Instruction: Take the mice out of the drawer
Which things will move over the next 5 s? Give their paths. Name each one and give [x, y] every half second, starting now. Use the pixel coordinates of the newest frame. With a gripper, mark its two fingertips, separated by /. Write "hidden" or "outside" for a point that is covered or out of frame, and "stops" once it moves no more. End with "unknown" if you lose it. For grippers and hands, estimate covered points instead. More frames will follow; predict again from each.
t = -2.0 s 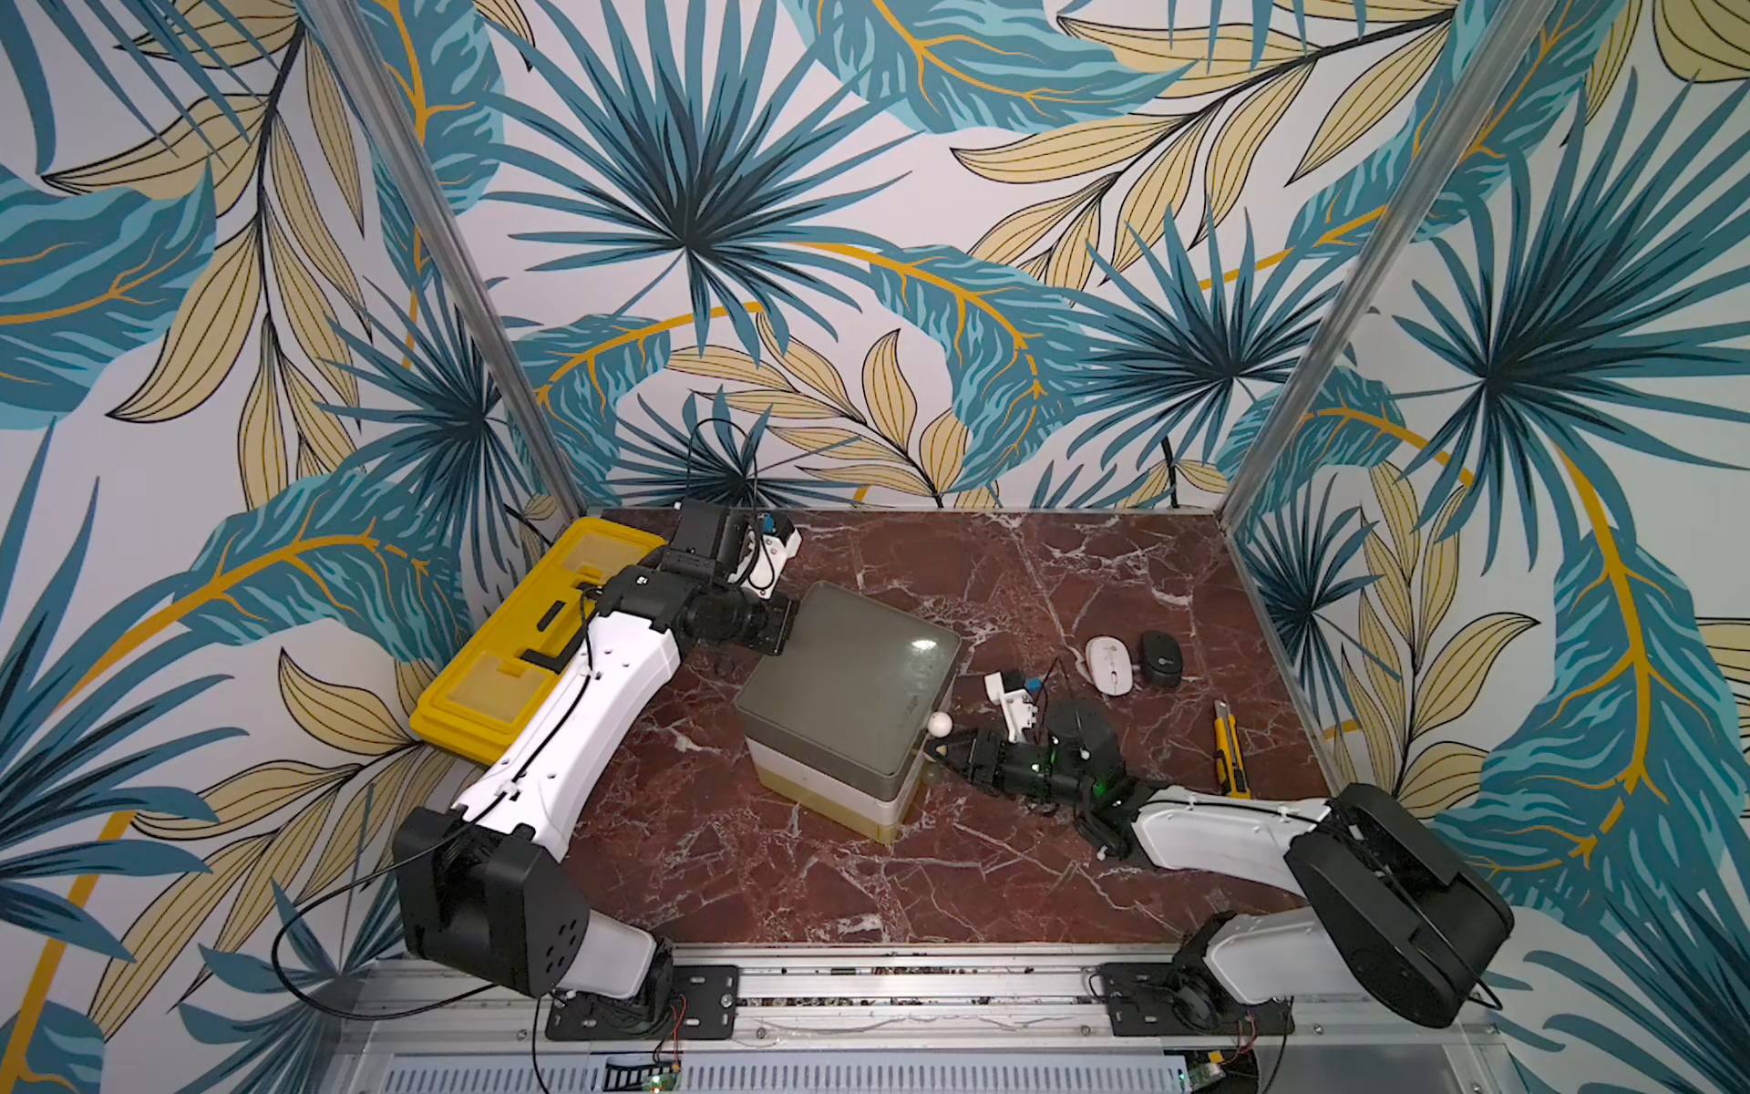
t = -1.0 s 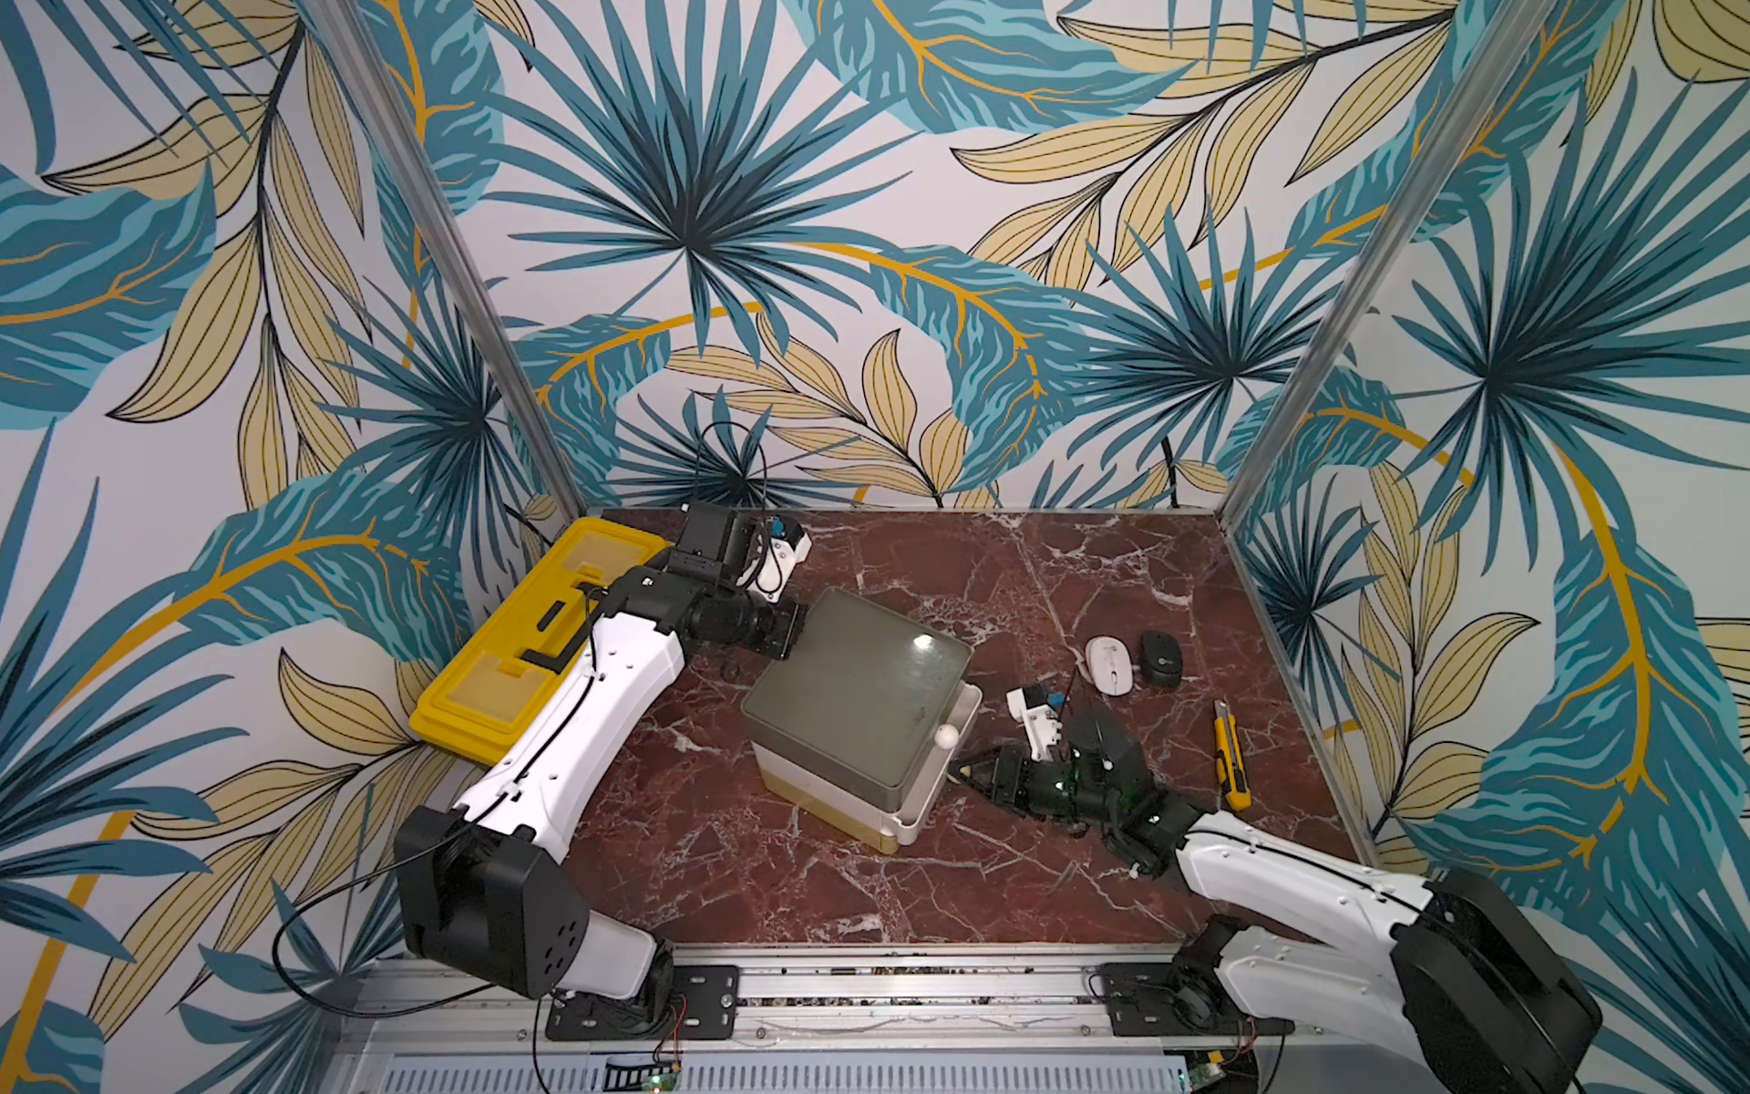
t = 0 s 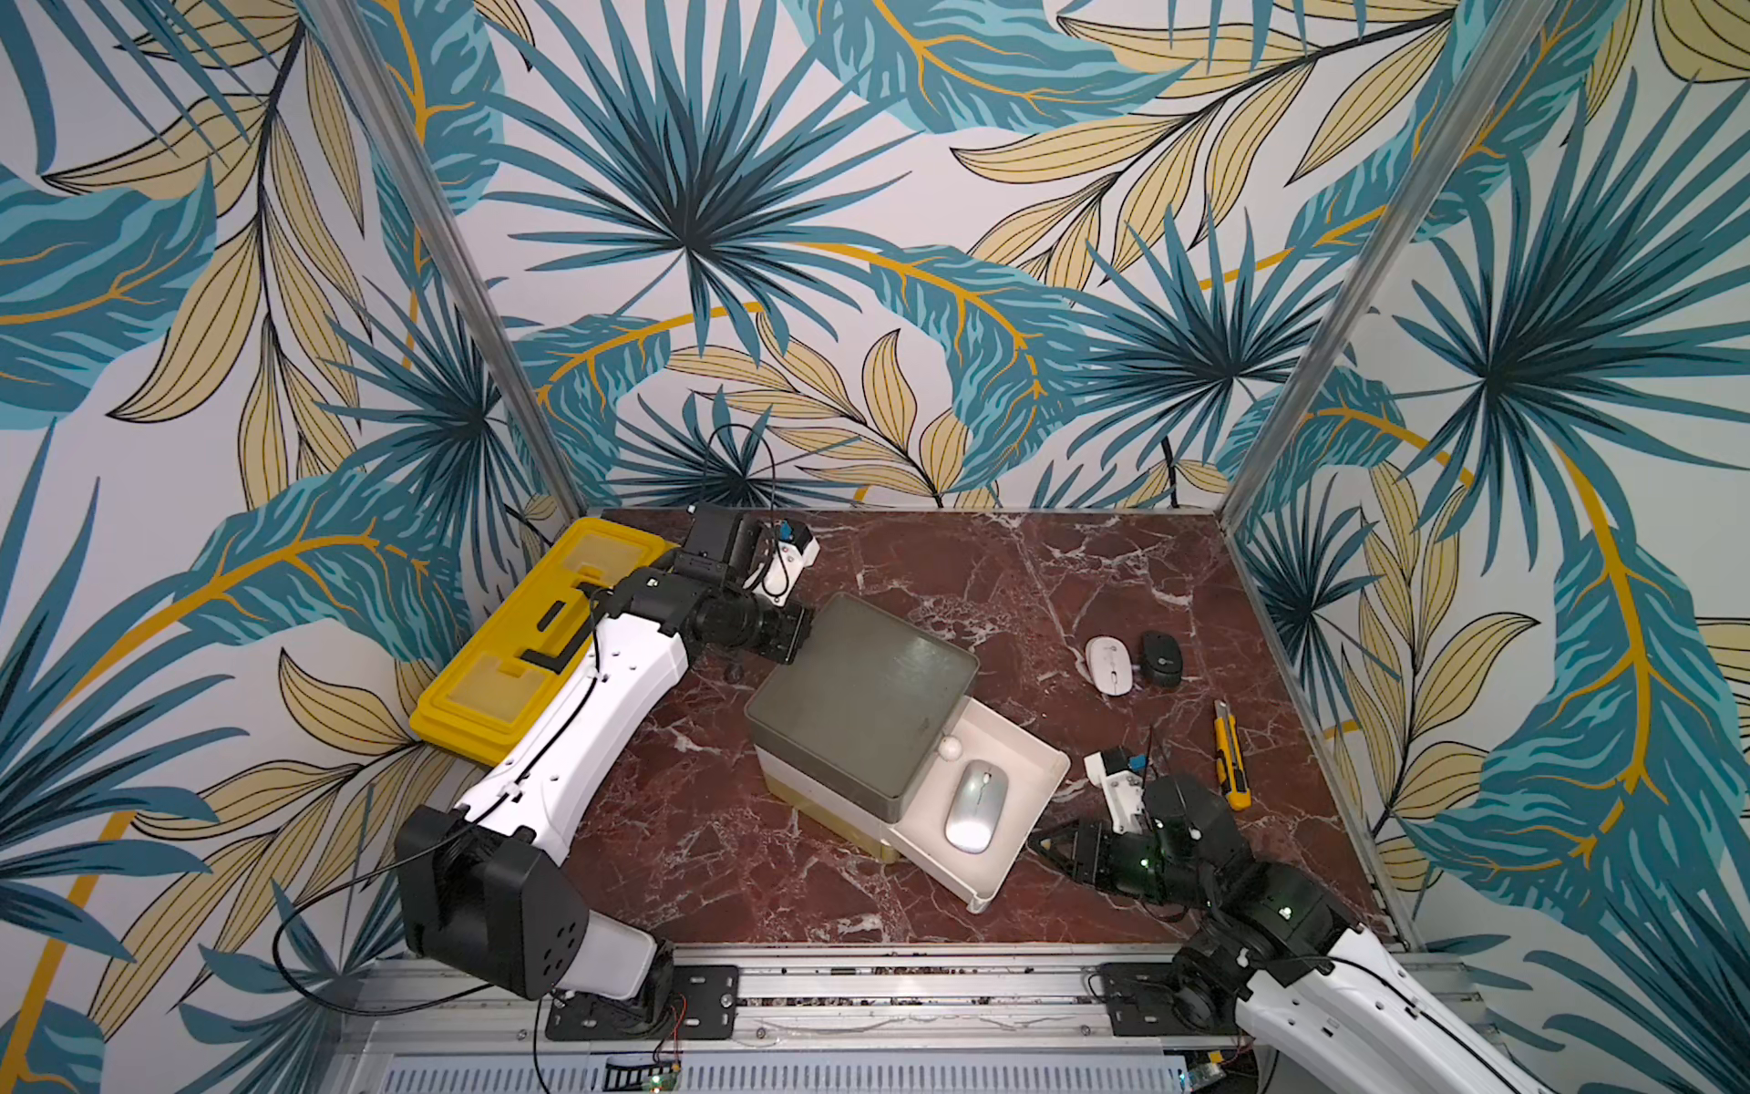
silver mouse: [976, 804] [976, 804] [976, 804] [974, 804] [972, 807] [974, 812] [974, 812] [993, 799] [1061, 758] [1059, 690] [1049, 650]
right gripper: [1028, 848]/[1036, 831] [1045, 831]/[1055, 804] [960, 793]/[996, 795] [947, 794]/[993, 802] [941, 804]/[998, 813] [937, 810]/[1001, 820] [945, 812]/[1001, 820] [963, 801]/[1020, 807] [1036, 760]/[1088, 766] [1034, 686]/[1086, 689] [1025, 642]/[1076, 642]

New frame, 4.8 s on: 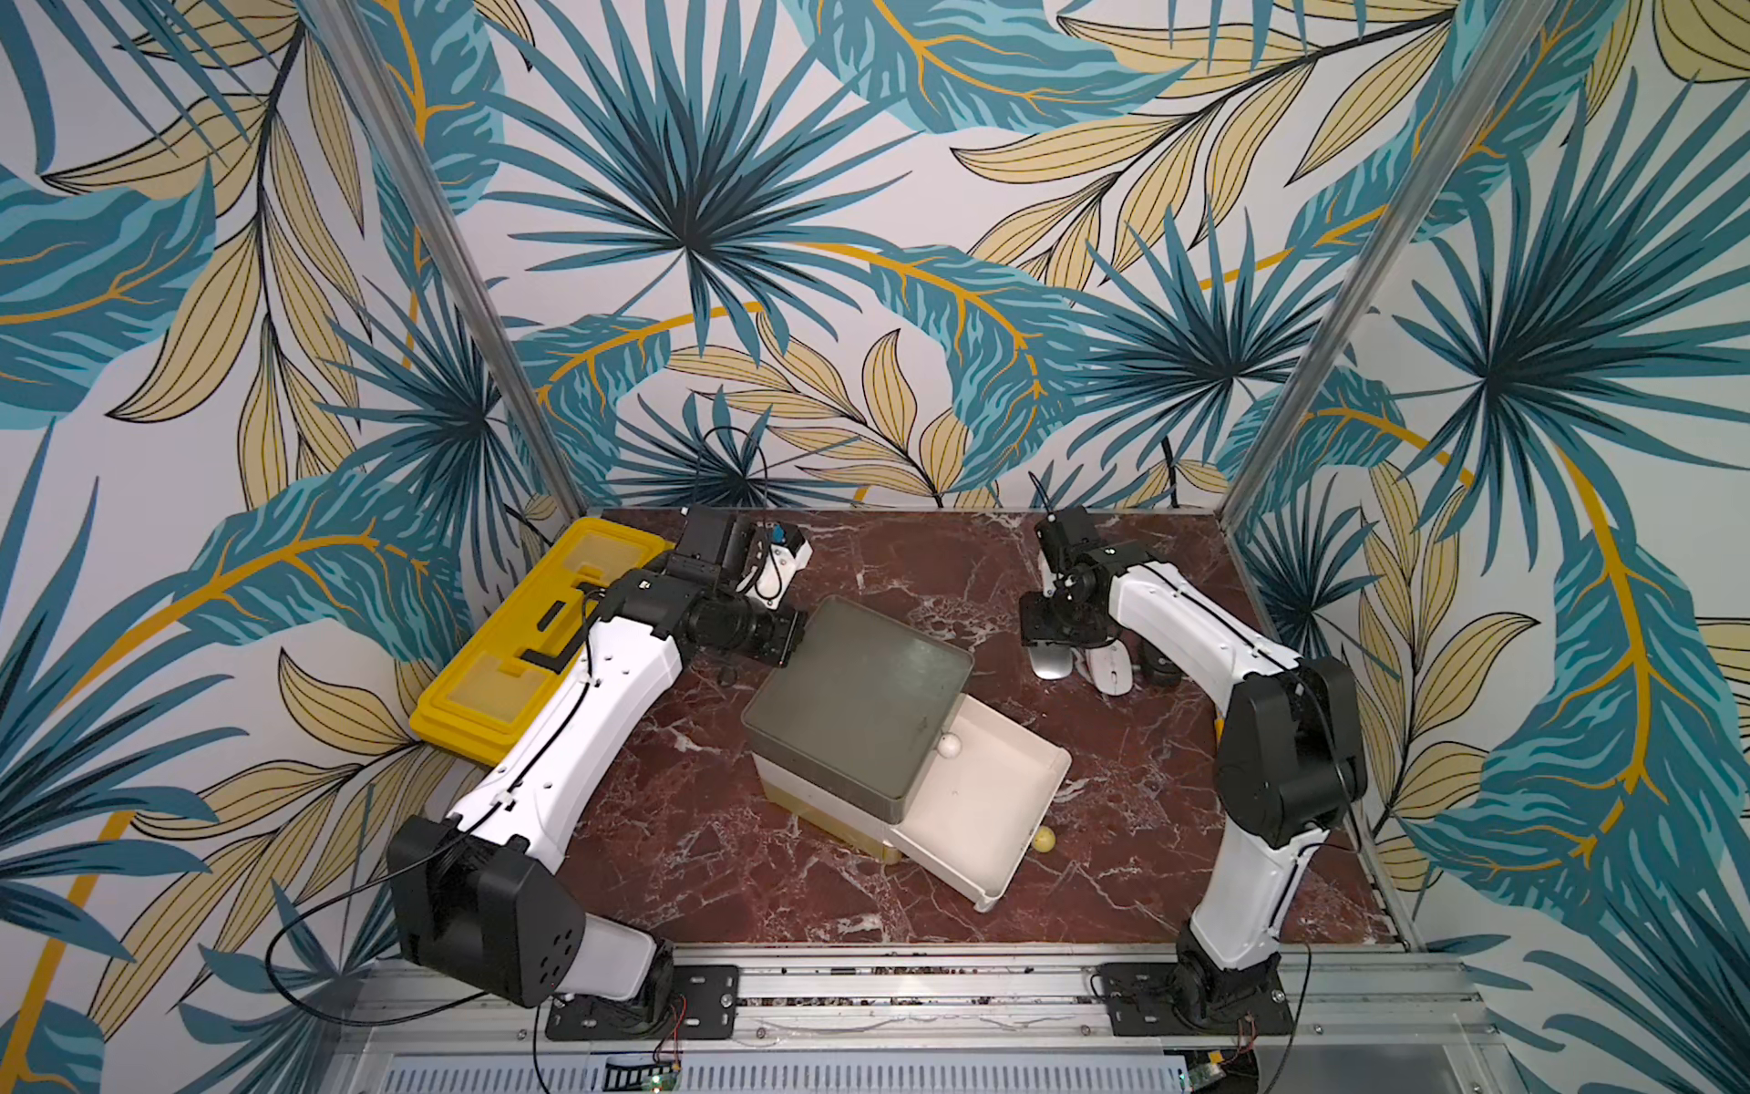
white drawer with yellow knob: [946, 790] [946, 790] [946, 790] [946, 790] [946, 790] [946, 790] [946, 790] [941, 785] [911, 771] [886, 762] [870, 756]
right gripper: [1023, 637]/[1075, 637] [1028, 651]/[1080, 651] [1028, 654]/[1080, 654] [1021, 658]/[1087, 656] [1045, 720]/[1063, 686] [1078, 792]/[1084, 766] [1085, 830]/[1091, 813] [1054, 810]/[1059, 794] [1011, 778]/[1018, 761] [987, 764]/[994, 748] [974, 760]/[981, 746]

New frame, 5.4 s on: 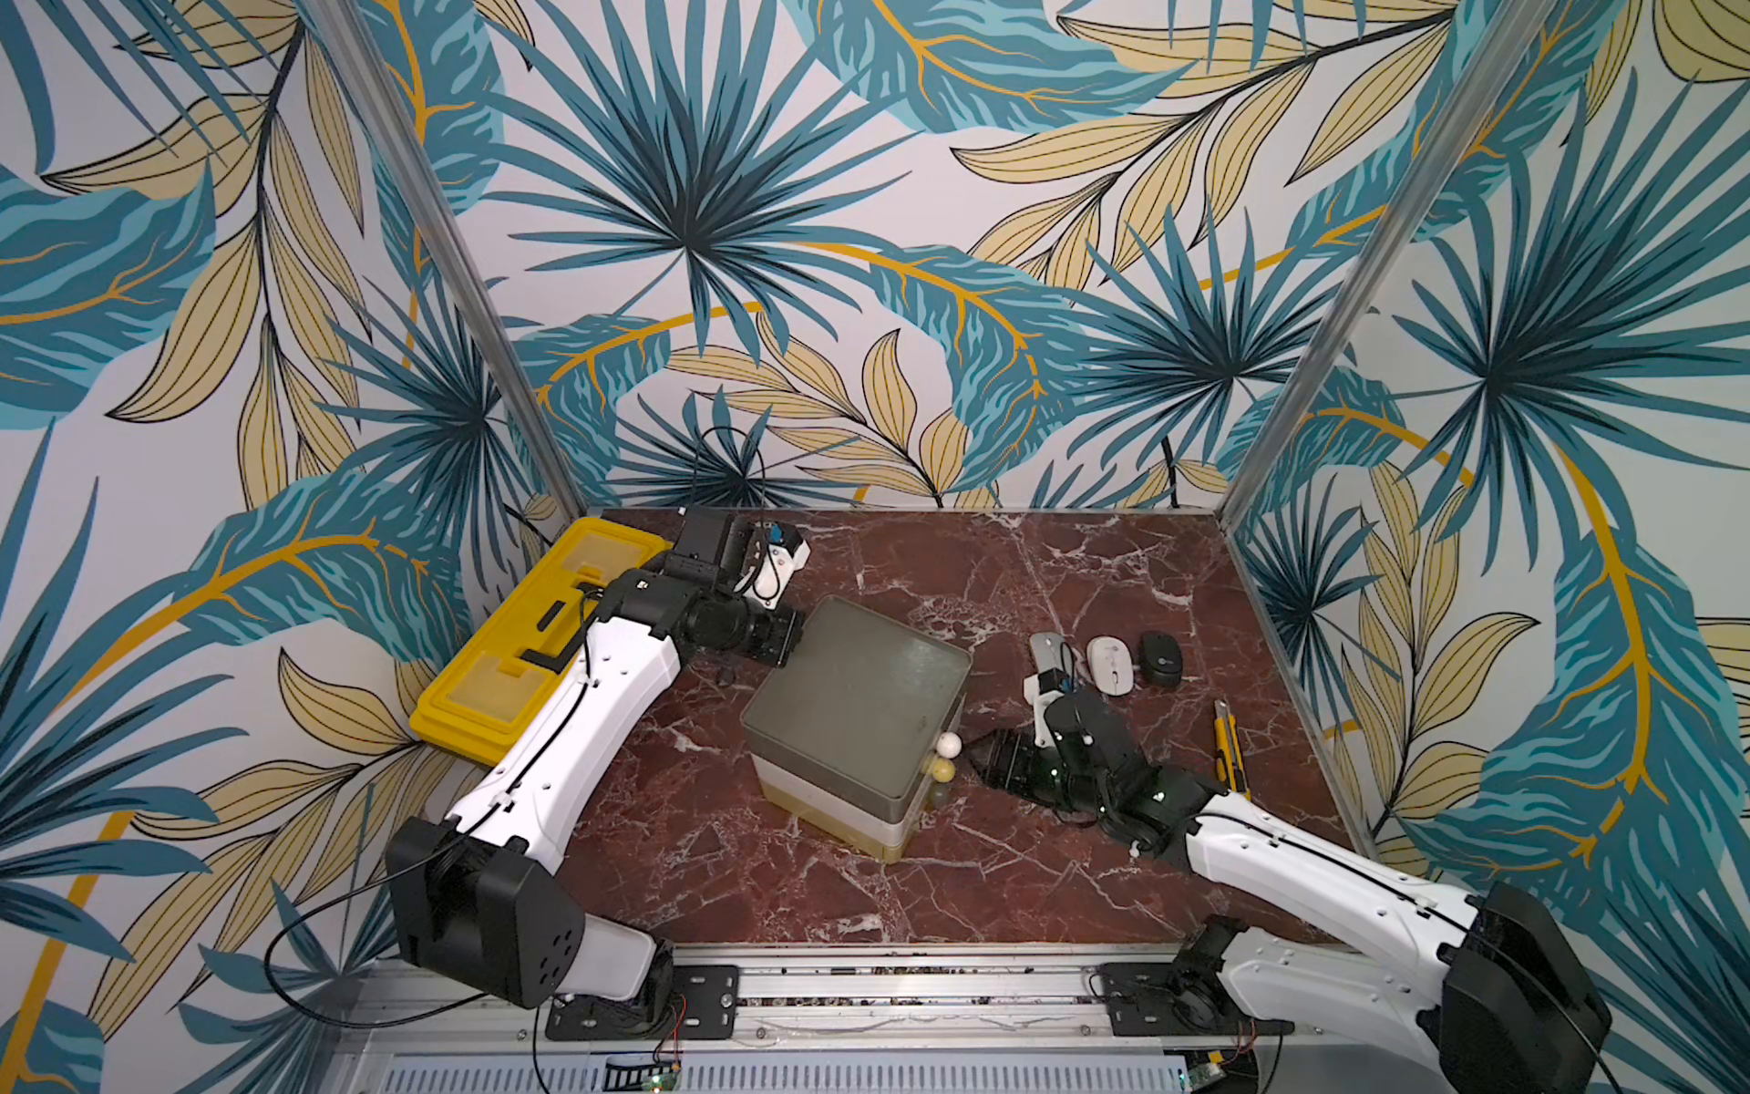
right gripper: [965, 758]/[971, 744] [941, 813]/[946, 794] [939, 845]/[938, 820] [947, 859]/[938, 830] [944, 857]/[932, 827] [938, 851]/[927, 821] [938, 842]/[929, 810] [965, 833]/[953, 800] [975, 815]/[969, 788] [962, 794]/[967, 775] [946, 791]/[954, 772]

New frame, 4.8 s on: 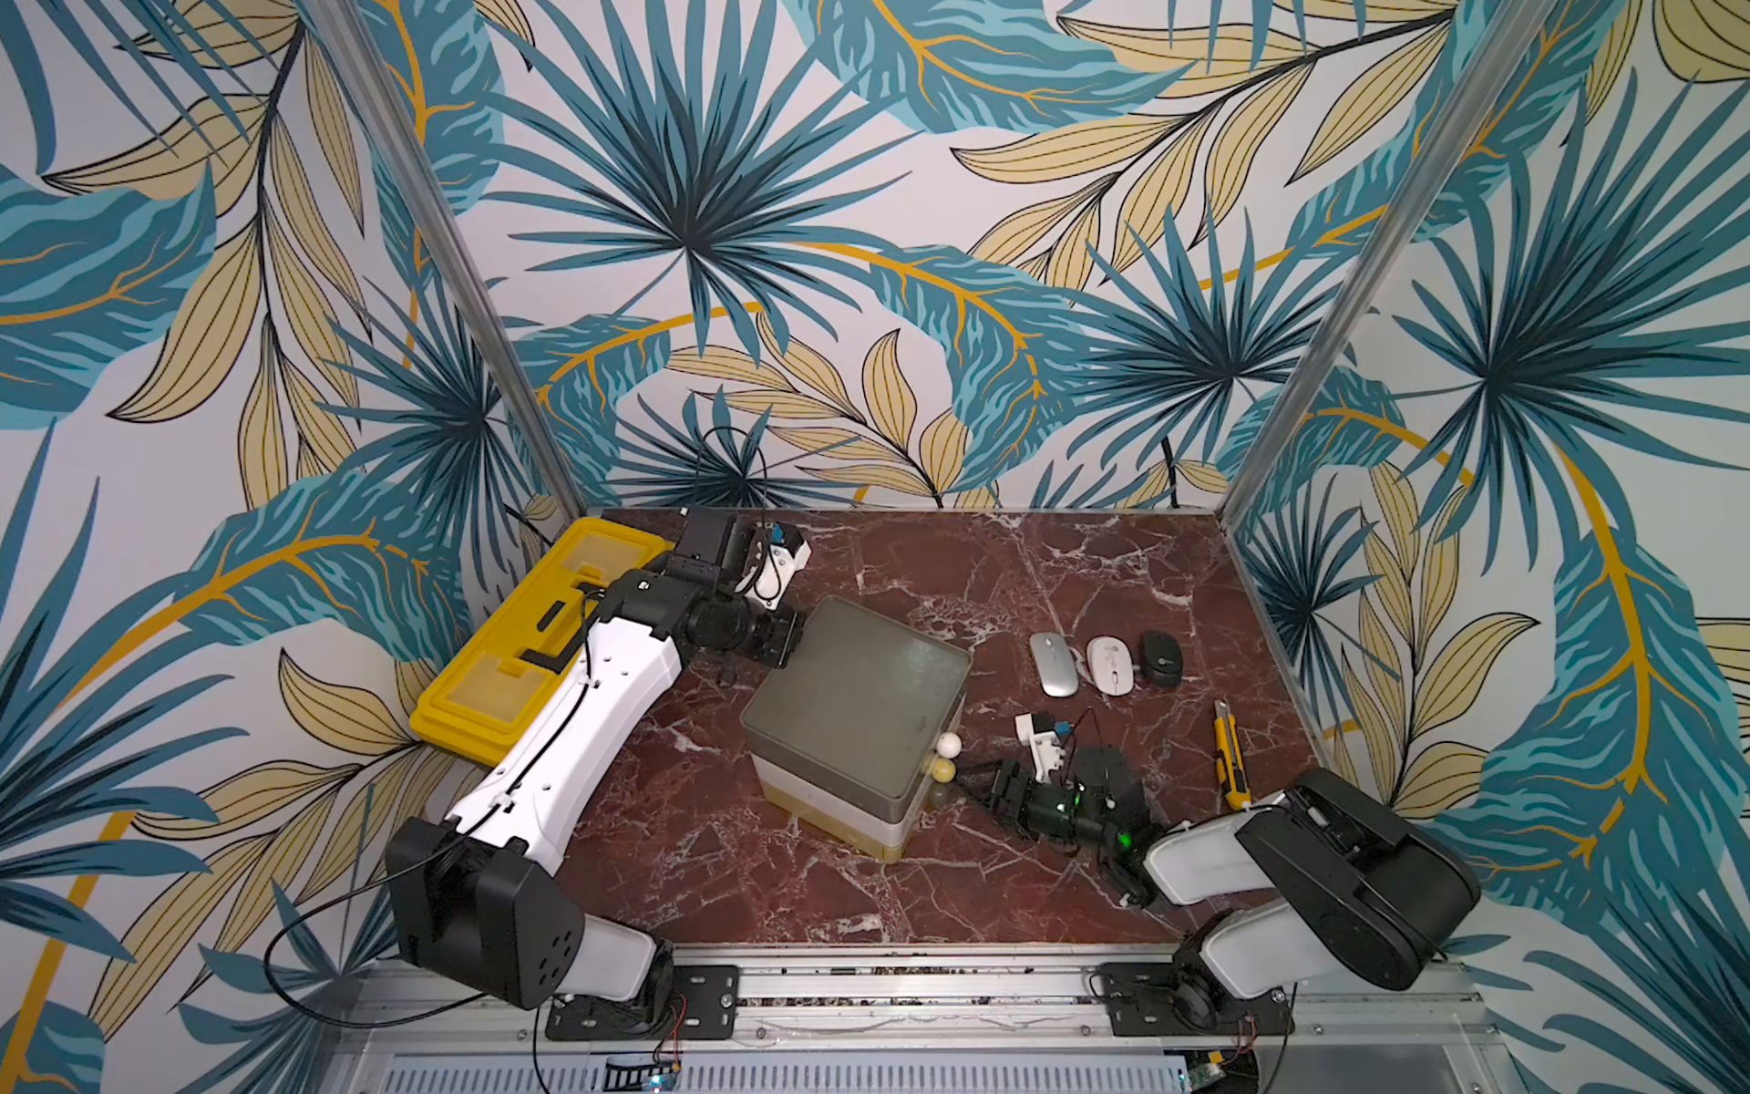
yellow drawer: [859, 779] [850, 777] [843, 774] [842, 774] [845, 774] [845, 774] [846, 775] [850, 777] [875, 786] [909, 801] [933, 815]
right gripper: [954, 788]/[962, 769] [932, 796]/[941, 777] [915, 798]/[925, 779] [906, 809]/[917, 790] [910, 804]/[919, 790] [911, 804]/[919, 790] [913, 805]/[921, 791] [918, 807]/[927, 793] [941, 825]/[949, 809] [979, 848]/[987, 832] [1003, 872]/[1012, 856]

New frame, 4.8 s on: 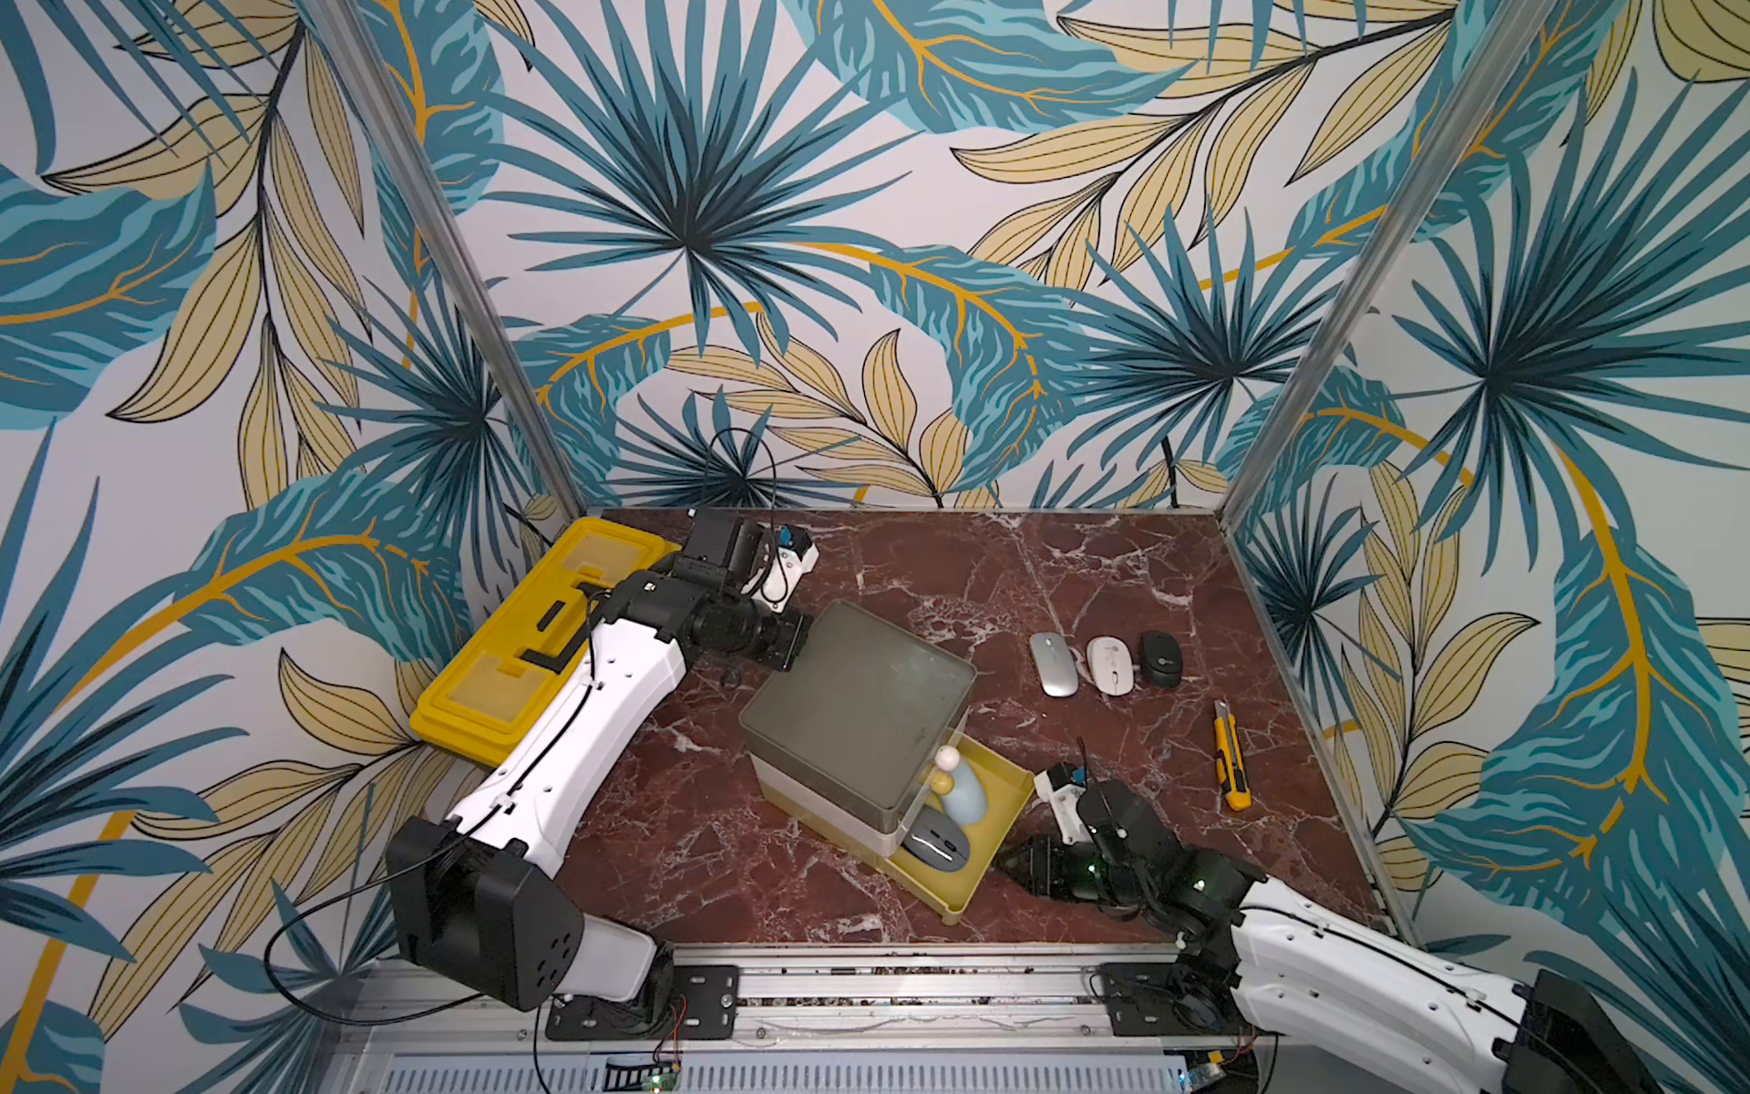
right gripper: [995, 867]/[1003, 851] [1016, 880]/[1024, 863] [1022, 881]/[1031, 862] [1018, 850]/[1008, 816] [966, 852]/[981, 820] [937, 854]/[966, 822] [928, 855]/[959, 821] [923, 856]/[956, 822] [935, 862]/[964, 828] [937, 868]/[960, 833] [908, 859]/[937, 829]

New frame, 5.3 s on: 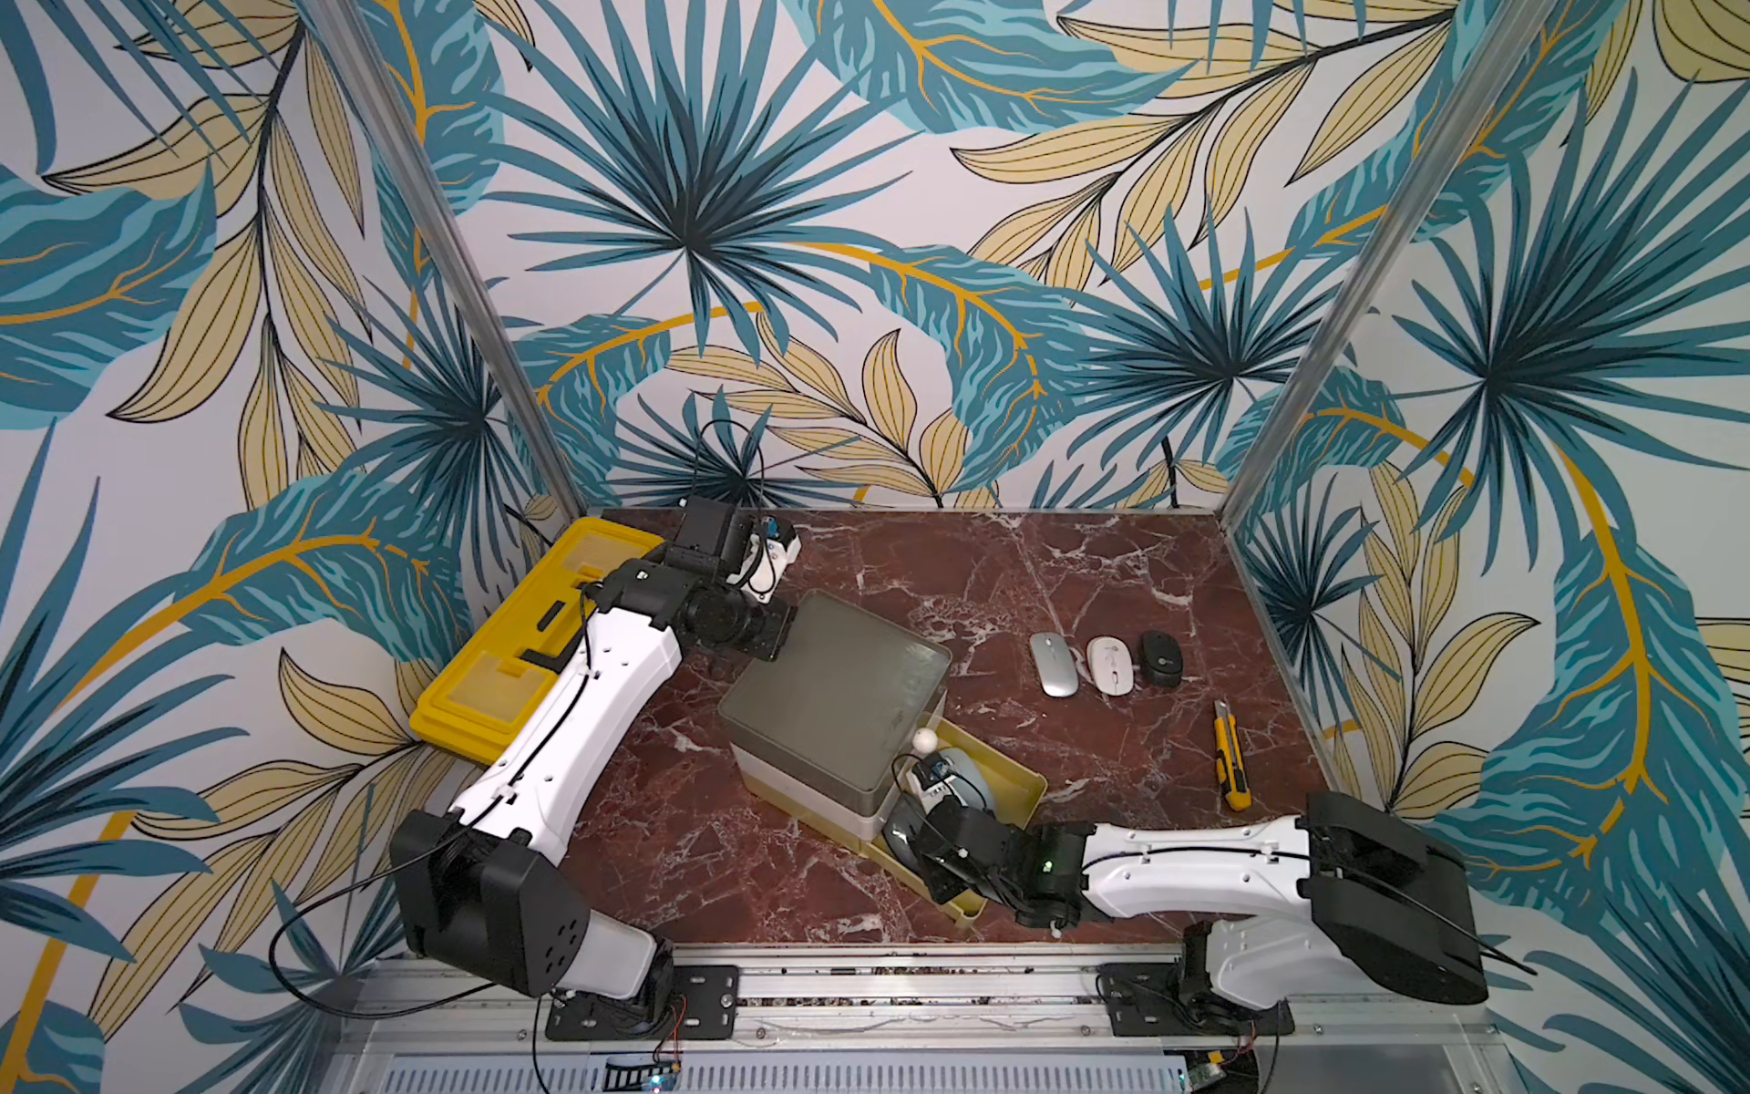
right gripper: [897, 851]/[927, 826] [952, 864]/[961, 831] [954, 867]/[957, 829] [951, 841]/[976, 816] [943, 825]/[979, 806] [946, 826]/[982, 804] [927, 815]/[976, 793] [924, 804]/[974, 782] [922, 791]/[970, 773] [929, 790]/[972, 773] [946, 799]/[990, 782]

